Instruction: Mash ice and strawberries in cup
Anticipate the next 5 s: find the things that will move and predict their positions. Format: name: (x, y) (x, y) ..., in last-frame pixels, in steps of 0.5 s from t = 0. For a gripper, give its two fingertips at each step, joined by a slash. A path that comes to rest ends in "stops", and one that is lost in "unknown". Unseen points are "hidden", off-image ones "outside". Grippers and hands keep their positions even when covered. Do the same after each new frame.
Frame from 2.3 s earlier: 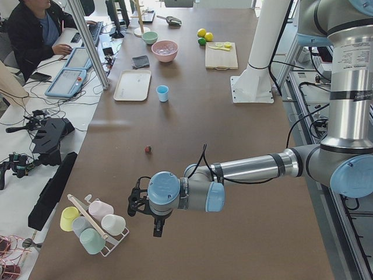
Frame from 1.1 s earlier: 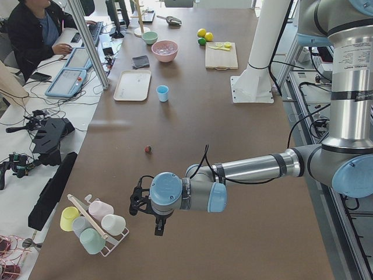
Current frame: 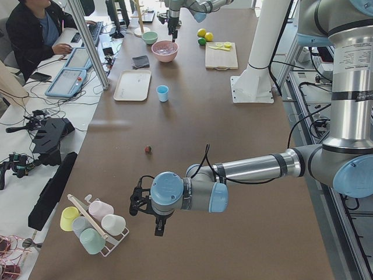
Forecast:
robot's right gripper: (173, 43)/(169, 36) (173, 47)/(168, 40) (171, 48)/(165, 42) (170, 48)/(165, 42) (171, 48)/(166, 41) (171, 49)/(166, 41) (172, 50)/(167, 42) (173, 51)/(169, 44) (172, 51)/(169, 45) (172, 50)/(169, 45) (171, 48)/(169, 45)

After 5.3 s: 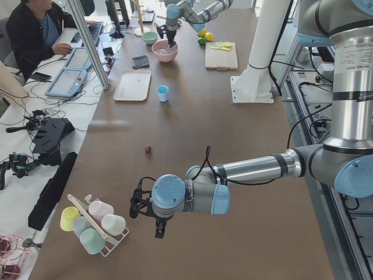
clear ice cube: (171, 47) (169, 46) (165, 49) (160, 63) (159, 74) (163, 82) hidden hidden hidden hidden hidden
robot's right gripper: (171, 48)/(169, 45) (170, 47)/(169, 45) (165, 48)/(164, 46) (159, 62)/(158, 60) (158, 78)/(158, 76) (162, 84)/(161, 82) (163, 86)/(163, 84) (163, 88)/(161, 84) (163, 87)/(160, 80) (160, 74)/(158, 68) (163, 57)/(160, 52)

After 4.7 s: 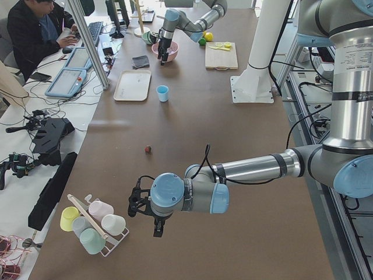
clear ice cube: (162, 53) (162, 53) (162, 53) (162, 53) (162, 53) (162, 53) (162, 53) (161, 52) (161, 51) (161, 54) (160, 64)
robot's left gripper: (158, 228)/(162, 204) (158, 228)/(162, 204) (156, 227)/(161, 203) (156, 227)/(160, 202) (156, 227)/(160, 202) (158, 223)/(162, 199) (158, 222)/(163, 198) (158, 222)/(162, 198) stops
robot's right gripper: (161, 66)/(158, 60) (164, 54)/(161, 48) (168, 50)/(164, 44) (166, 51)/(163, 45) (162, 53)/(159, 47) (161, 55)/(159, 50) (161, 55)/(159, 50) (162, 54)/(160, 51) (162, 54)/(160, 51) (160, 49)/(159, 47) (158, 53)/(158, 51)

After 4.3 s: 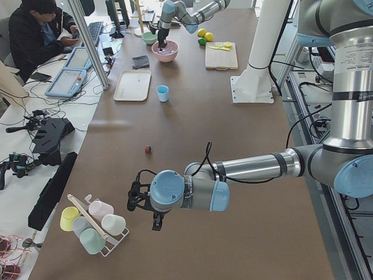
clear ice cube: (161, 50) (160, 60) (159, 69) (159, 79) (162, 86) hidden hidden hidden hidden hidden hidden
robot's right gripper: (160, 52)/(159, 49) (159, 48)/(158, 46) (157, 62)/(157, 59) (158, 78)/(157, 75) (161, 87)/(161, 85) (162, 88)/(161, 84) (164, 81)/(161, 73) (165, 56)/(161, 49) (165, 48)/(160, 42) (163, 50)/(158, 45) (165, 52)/(159, 48)

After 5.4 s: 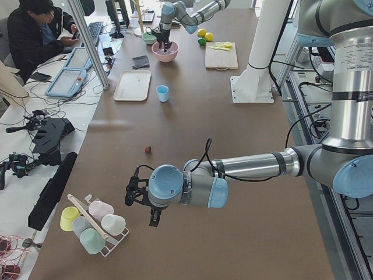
clear ice cube: (163, 52) (162, 51) (162, 51) (161, 50) (162, 60) (163, 71) (165, 83) hidden hidden hidden hidden
robot's left gripper: (154, 218)/(159, 194) (155, 218)/(159, 194) (155, 219)/(160, 195) (156, 219)/(161, 195) (156, 218)/(160, 194) (155, 217)/(160, 193) (156, 216)/(161, 192) (155, 216)/(160, 192) (154, 215)/(159, 191) (151, 214)/(156, 190) (148, 201)/(152, 179)
robot's right gripper: (165, 53)/(160, 49) (165, 53)/(161, 50) (164, 53)/(162, 51) (162, 51)/(160, 49) (162, 62)/(160, 60) (165, 81)/(164, 79) (165, 86)/(164, 84) (163, 86)/(162, 84) (162, 87)/(161, 83) (164, 76)/(161, 70) (161, 52)/(158, 47)

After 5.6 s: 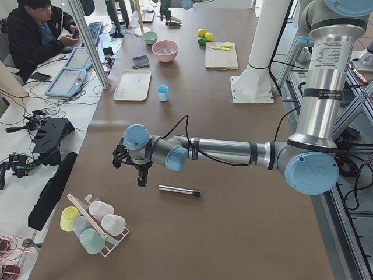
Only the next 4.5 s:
robot's left gripper: (144, 182)/(148, 163) (139, 161)/(142, 144) (133, 156)/(137, 140) (132, 159)/(136, 144) (137, 159)/(140, 144) (147, 157)/(151, 143) (146, 153)/(151, 140) (144, 156)/(150, 143) stops
robot's right gripper: (166, 26)/(162, 22) (180, 10)/(177, 6) (187, 3)/outside (188, 2)/outside (189, 4)/outside stops

